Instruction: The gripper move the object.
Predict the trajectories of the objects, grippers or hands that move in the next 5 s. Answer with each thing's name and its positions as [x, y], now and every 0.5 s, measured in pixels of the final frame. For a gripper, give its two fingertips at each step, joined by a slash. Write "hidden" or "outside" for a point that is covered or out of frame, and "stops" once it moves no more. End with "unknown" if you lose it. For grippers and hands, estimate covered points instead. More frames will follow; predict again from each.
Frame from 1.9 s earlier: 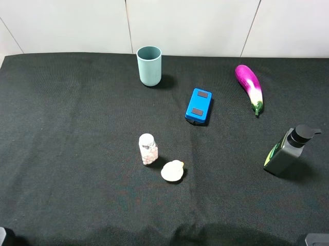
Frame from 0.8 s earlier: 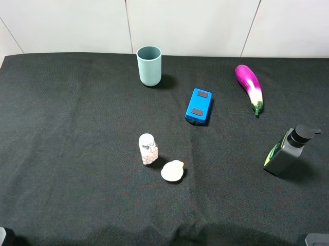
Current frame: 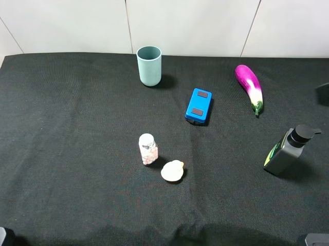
black robot gripper: [318, 98]/[328, 86] [245, 110]/[258, 93] [180, 128]/[191, 106] [149, 149]/[156, 124] [145, 157]/[152, 131] [143, 163]/[152, 137] [144, 169]/[153, 142] [145, 174]/[153, 146] [147, 169]/[152, 149] [148, 163]/[152, 150] [146, 156]/[150, 146]

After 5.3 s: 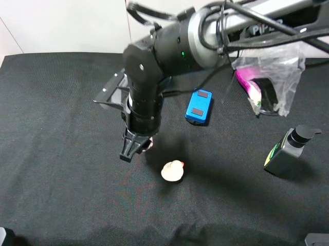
small clear bottle of pink pills: [144, 136] [142, 122] [152, 102] [181, 69] [220, 49] [263, 38] [292, 37] [295, 49] [288, 59] [283, 69] [281, 74]
black robot gripper: [142, 151]/[147, 141] [134, 138]/[145, 129] [143, 117]/[157, 108] [168, 84]/[186, 78] [205, 62]/[225, 59] [245, 50]/[265, 49] [275, 47]/[293, 48] [278, 58]/[295, 59] [273, 67]/[289, 69] [270, 77]/[286, 78] [268, 82]/[284, 83]

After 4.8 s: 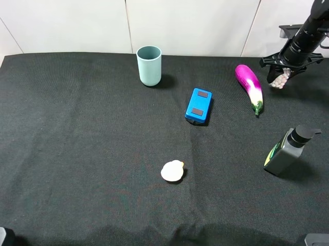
black robot gripper: [268, 82]/[284, 83] [268, 82]/[284, 83] [262, 82]/[289, 80] [260, 81]/[290, 79] [262, 78]/[292, 77] [272, 63]/[303, 62] [281, 53]/[317, 53] [291, 41]/[327, 44] [309, 42]/[328, 46] outside outside

